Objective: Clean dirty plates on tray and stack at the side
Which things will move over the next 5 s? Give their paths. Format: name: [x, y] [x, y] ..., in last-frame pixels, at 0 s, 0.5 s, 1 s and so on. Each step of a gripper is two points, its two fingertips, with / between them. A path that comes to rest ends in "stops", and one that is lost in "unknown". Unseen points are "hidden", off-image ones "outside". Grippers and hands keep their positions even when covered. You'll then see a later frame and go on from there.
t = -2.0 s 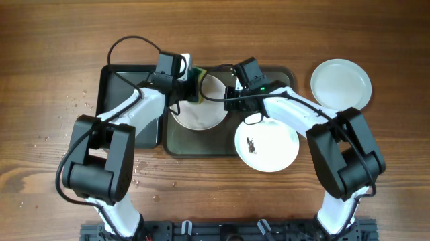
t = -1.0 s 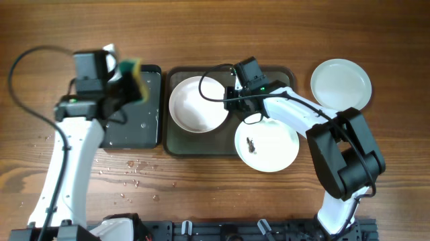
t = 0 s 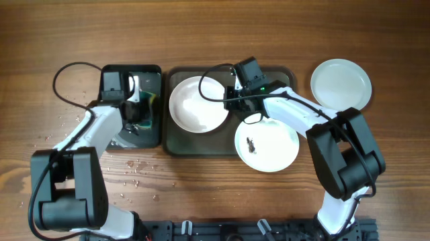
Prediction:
green and yellow sponge: [145, 110] [150, 111] [152, 112] [142, 113] [134, 116] [132, 119] stops
pinkish white plate: [198, 104] [198, 104] [198, 104] [198, 104] [198, 104] [198, 104] [198, 104] [198, 104] [204, 100] [192, 94] [178, 88]
robot's left gripper: [145, 112]/[145, 112] [152, 114]/[152, 114] [153, 116]/[153, 116] [139, 110]/[139, 110] [126, 117]/[126, 117] [114, 122]/[143, 116] [72, 92]/[101, 72] [65, 97]/[92, 74] stops
robot's right gripper: [224, 102]/[229, 102] [224, 102]/[229, 102] [224, 102]/[229, 102] [224, 102]/[229, 102] [224, 102]/[229, 102] [223, 101]/[229, 101] [223, 101]/[230, 102] [226, 100]/[229, 101] [231, 99]/[231, 99] [230, 96]/[230, 96] [207, 82]/[207, 82]

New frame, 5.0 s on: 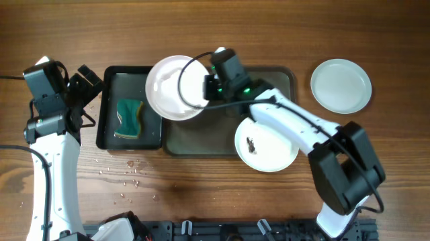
pinkish white plate: [178, 88] [154, 68] [144, 58] [131, 56] [125, 45] [139, 68] [189, 62] [257, 50] [333, 57] [347, 74] [341, 86]
robot's right gripper: [207, 82]/[207, 82] [186, 60]/[186, 60] [175, 46]/[176, 45] [155, 46]/[155, 46] [150, 34]/[150, 34] [165, 55]/[165, 55] [189, 65]/[190, 65] [297, 51]/[298, 51] [381, 72]/[381, 72] [373, 90]/[373, 91] [356, 86]/[369, 96]

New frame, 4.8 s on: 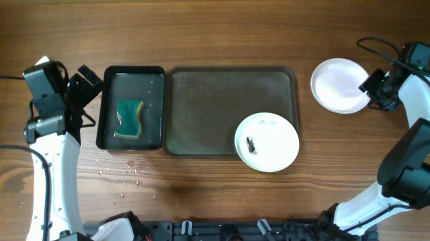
white plate with dark stain: [267, 142] [267, 142] [267, 142] [267, 142] [267, 142] [267, 142] [267, 142] [267, 142] [266, 142] [261, 140] [252, 125]
robot's right gripper: [364, 88]/[376, 99] [329, 80]/[344, 86] [310, 74]/[327, 77] [304, 86]/[315, 87] [305, 83]/[308, 84] [304, 90]/[315, 93] [298, 103]/[307, 109] [297, 143]/[306, 149] [291, 151]/[298, 155] [287, 154]/[289, 155] [285, 142]/[285, 142]

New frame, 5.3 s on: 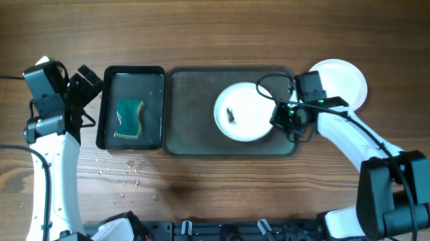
white plate with dark stain: [245, 112] [223, 103] [227, 102] [227, 102] [227, 102] [227, 102] [226, 101] [224, 98] stops
robot's right gripper: [272, 122]/[272, 122] [249, 117]/[249, 117] [241, 106]/[259, 119] [253, 72]/[280, 73] [255, 84]/[269, 82] [252, 94]/[257, 94] [253, 97]/[253, 97] [249, 95]/[256, 95] [251, 94]/[253, 94] stops

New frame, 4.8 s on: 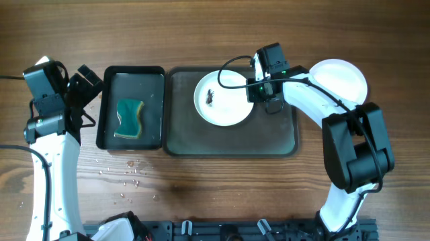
green and yellow sponge: [129, 118] [129, 118] [129, 118] [129, 118] [129, 118] [129, 118] [129, 118] [129, 118] [129, 118] [130, 119] [127, 105]
robot's left gripper: [66, 97]/[92, 74] [66, 97]/[93, 74] [98, 131]/[123, 108] [119, 117]/[147, 107] [114, 118]/[140, 111] [120, 122]/[142, 116] [119, 122]/[138, 116] [119, 120]/[138, 115] [122, 122]/[139, 118] [128, 123]/[135, 122] [127, 112]/[127, 112]

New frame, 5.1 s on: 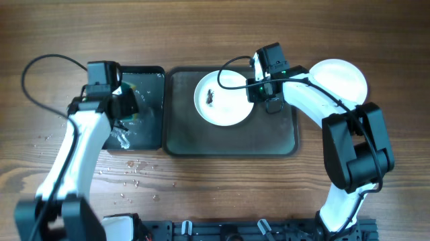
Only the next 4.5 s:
green and yellow sponge: [126, 101] [119, 88] [120, 87] [125, 91] [129, 94] stops
white plate with dark stain: [224, 98] [224, 98] [224, 98] [224, 98] [218, 100] [217, 99] [217, 98] [218, 98] [215, 99] [209, 103]
robot's left gripper: [123, 105]/[124, 105] [116, 93]/[117, 93] [119, 92]/[119, 92] [123, 95]/[123, 95] [127, 98]/[127, 97] stops
robot's right gripper: [251, 93]/[253, 93] [249, 94]/[255, 93] [249, 93]/[255, 93] [252, 94]/[252, 93] [246, 97]/[246, 97] [245, 102]/[246, 103] [242, 101]/[250, 104] [246, 99]/[249, 100] [243, 99]/[243, 99] [235, 102]/[235, 102]

